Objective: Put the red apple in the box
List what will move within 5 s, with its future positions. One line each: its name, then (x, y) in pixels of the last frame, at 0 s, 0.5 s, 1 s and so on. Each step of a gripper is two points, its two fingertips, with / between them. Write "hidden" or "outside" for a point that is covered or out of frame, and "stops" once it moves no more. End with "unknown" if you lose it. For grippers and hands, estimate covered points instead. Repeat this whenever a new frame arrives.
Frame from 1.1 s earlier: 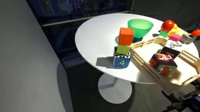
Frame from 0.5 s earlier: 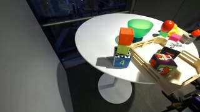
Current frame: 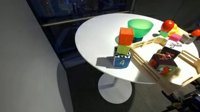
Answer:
gripper: outside outside outside outside outside outside/(199, 5) outside/(197, 8) (192, 11)/(187, 14) (182, 14)/(176, 17) (176, 17)/(170, 21) (176, 20)/(170, 24)

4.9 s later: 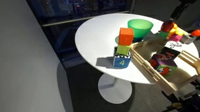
red apple: (167, 26) (167, 26) (167, 26) (168, 24) (170, 23) (171, 26) (171, 32) (169, 38) (161, 43) stops
gripper: (175, 19)/(169, 23) (175, 21)/(169, 26) (173, 24)/(169, 27) (174, 22)/(170, 25) (177, 20)/(172, 23) (178, 22)/(174, 26) (177, 30)/(174, 34) (179, 33)/(176, 39) (182, 33)/(179, 39) (194, 30)/(188, 35) outside

